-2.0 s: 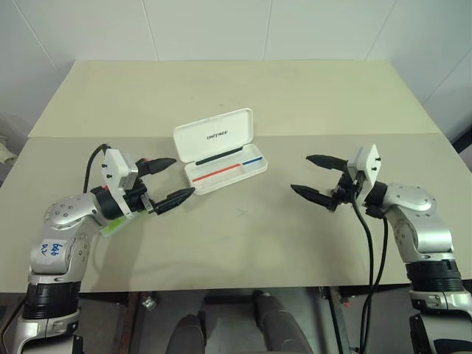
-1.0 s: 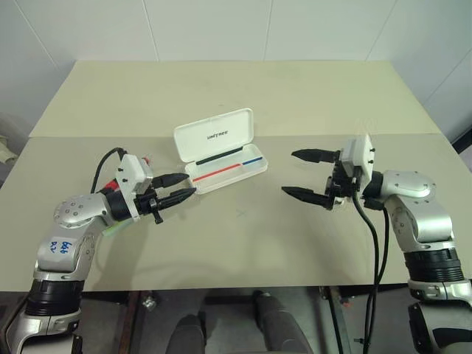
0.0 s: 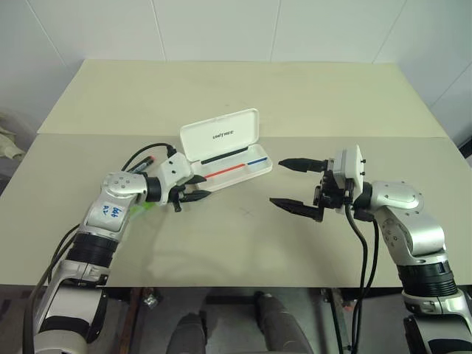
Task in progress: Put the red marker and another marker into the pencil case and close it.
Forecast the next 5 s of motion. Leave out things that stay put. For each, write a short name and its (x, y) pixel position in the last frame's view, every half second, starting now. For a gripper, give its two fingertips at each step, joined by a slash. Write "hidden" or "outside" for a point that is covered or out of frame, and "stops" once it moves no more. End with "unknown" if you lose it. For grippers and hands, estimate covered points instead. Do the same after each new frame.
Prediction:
white pencil case: (226, 152) (232, 160) (239, 170) (246, 180) (250, 186) (249, 186) (246, 186) (246, 186) (246, 186) (247, 186) (251, 185)
left gripper: (207, 180)/(212, 192) (213, 189)/(217, 200) (219, 200)/(221, 209) (224, 212)/(226, 218) (227, 218)/(229, 224) (243, 212)/(242, 245) (230, 191)/(232, 228) (136, 181)/(152, 208) (95, 171)/(119, 192) (110, 172)/(132, 188) (121, 170)/(140, 180)
right gripper: (278, 163)/(269, 199) (282, 163)/(273, 199) (288, 163)/(279, 198) (294, 164)/(285, 198) (304, 177)/(296, 211) (301, 175)/(293, 209) (295, 174)/(288, 209) (279, 167)/(277, 206) (272, 165)/(272, 205) (276, 166)/(272, 206) (282, 162)/(276, 202)

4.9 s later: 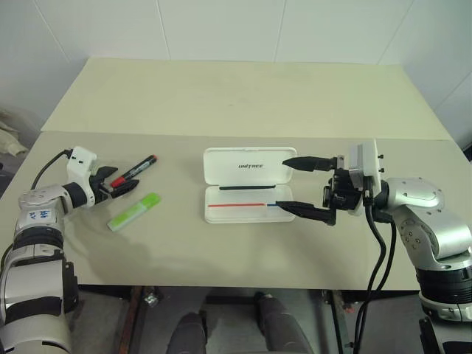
red and black marker: (133, 171) (139, 172) (150, 171) (194, 180) (231, 196) (241, 192) (246, 195) (246, 196) (245, 192) stops
left gripper: (118, 169)/(139, 181) (131, 173)/(143, 180) (146, 172)/(152, 178) (187, 178)/(191, 188) (223, 193)/(225, 203) (234, 188)/(237, 197) (241, 185)/(243, 200) (252, 178)/(255, 205) (216, 186)/(222, 221) (145, 203)/(160, 230) (115, 207)/(136, 227)
right gripper: (282, 162)/(275, 203) (285, 161)/(278, 201) (289, 159)/(281, 198) (296, 163)/(288, 201) (314, 170)/(302, 204) (320, 176)/(306, 210) (321, 177)/(306, 210) (314, 174)/(299, 208) (304, 171)/(292, 205) (294, 169)/(285, 203) (290, 170)/(282, 205)

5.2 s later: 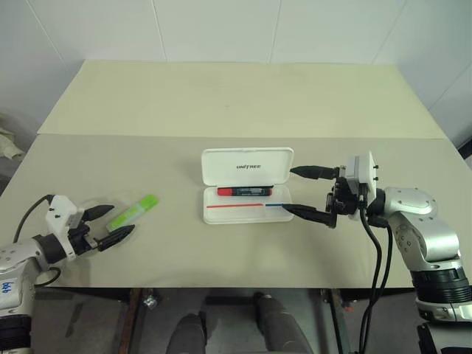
green highlighter: (132, 214) (134, 211) (145, 204) (186, 190) (232, 206) (235, 208) (238, 209) (239, 213) (240, 218) stops
left gripper: (115, 206)/(135, 226) (123, 206)/(138, 221) (136, 202)/(146, 212) (179, 186)/(186, 199) (223, 201)/(226, 215) (226, 201)/(228, 216) (229, 202)/(231, 216) (233, 200)/(234, 223) (235, 193)/(237, 228) (228, 174)/(233, 212) (199, 162)/(209, 199)
right gripper: (290, 170)/(282, 206) (291, 172)/(282, 206) (289, 170)/(281, 207) (287, 169)/(281, 209) (315, 178)/(303, 212) (316, 178)/(303, 212) (318, 178)/(303, 212) (314, 177)/(298, 211) (317, 179)/(299, 208) (350, 184)/(322, 195) (339, 192)/(317, 200)

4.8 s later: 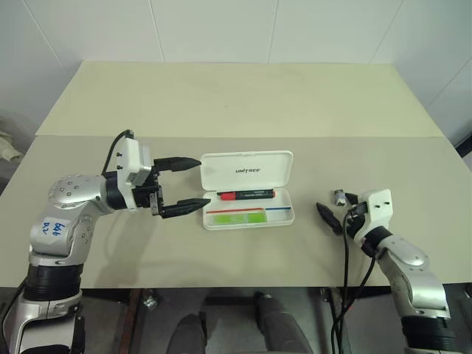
white pencil case: (248, 190) (244, 190) (239, 191) stops
small blue-grey eraser: (340, 197) (333, 196) (314, 183) (283, 199) (271, 206) (272, 209) stops
left gripper: (201, 163)/(211, 200) (195, 160)/(206, 198) (190, 166)/(201, 205) (190, 179)/(199, 218) (187, 180)/(197, 219) (186, 180)/(197, 219) (186, 180)/(197, 219) (183, 178)/(194, 214) (176, 178)/(183, 200) (177, 173)/(178, 176) (174, 140)/(176, 143)
right gripper: (344, 193)/(316, 203) (331, 190)/(318, 195) (308, 176)/(304, 182) (276, 193)/(273, 203) (263, 201)/(260, 211) (264, 204)/(262, 214) (263, 196)/(267, 220) (275, 174)/(277, 208) (297, 165)/(296, 198) stops

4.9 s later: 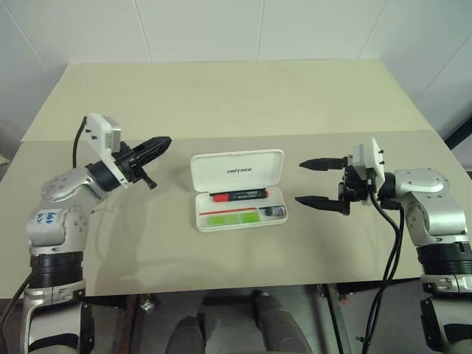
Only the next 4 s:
white pencil case: (238, 191) (240, 192) (245, 197) (249, 204) stops
left gripper: (170, 137)/(172, 140) (189, 151)/(191, 154) (204, 162)/(205, 165) (218, 182)/(219, 184) (232, 197)/(233, 200) (243, 208)/(243, 211) (238, 198)/(238, 201) (195, 173)/(201, 187) (177, 160)/(191, 188)
right gripper: (299, 165)/(295, 198) (297, 163)/(292, 196) (302, 160)/(297, 191) (307, 161)/(303, 191) (307, 166)/(302, 197) (302, 168)/(295, 201) (294, 170)/(287, 203) (295, 167)/(289, 201) (308, 166)/(299, 199)

